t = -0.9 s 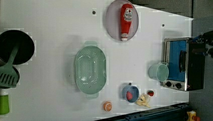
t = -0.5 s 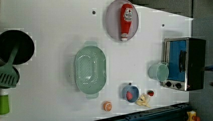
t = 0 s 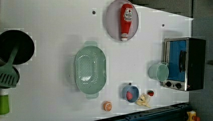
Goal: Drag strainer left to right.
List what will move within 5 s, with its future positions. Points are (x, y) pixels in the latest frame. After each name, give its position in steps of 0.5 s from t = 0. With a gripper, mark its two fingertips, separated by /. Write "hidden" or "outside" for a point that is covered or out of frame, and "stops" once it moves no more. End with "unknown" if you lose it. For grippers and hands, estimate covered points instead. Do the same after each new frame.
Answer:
green oval strainer: (90, 70) (90, 70) (90, 70) (90, 70) (90, 70) (92, 68) (94, 67) (99, 65) (109, 65) (120, 66) (130, 66)
black robot gripper: (208, 63)/(212, 81) (124, 67)/(137, 82) (108, 66)/(118, 81) (92, 64)/(98, 80) (90, 62)/(92, 77) (90, 62)/(92, 77) (92, 60)/(93, 76) (102, 58)/(102, 73) (112, 58)/(113, 73) (122, 58)/(123, 72) (132, 58)/(133, 72)

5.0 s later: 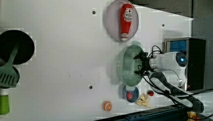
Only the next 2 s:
green oval strainer: (131, 66) (133, 66) (135, 65) stops
black robot gripper: (133, 58)/(134, 72) (137, 58)/(139, 72) (141, 58)/(145, 72) (175, 57)/(179, 71) (205, 56)/(209, 70)

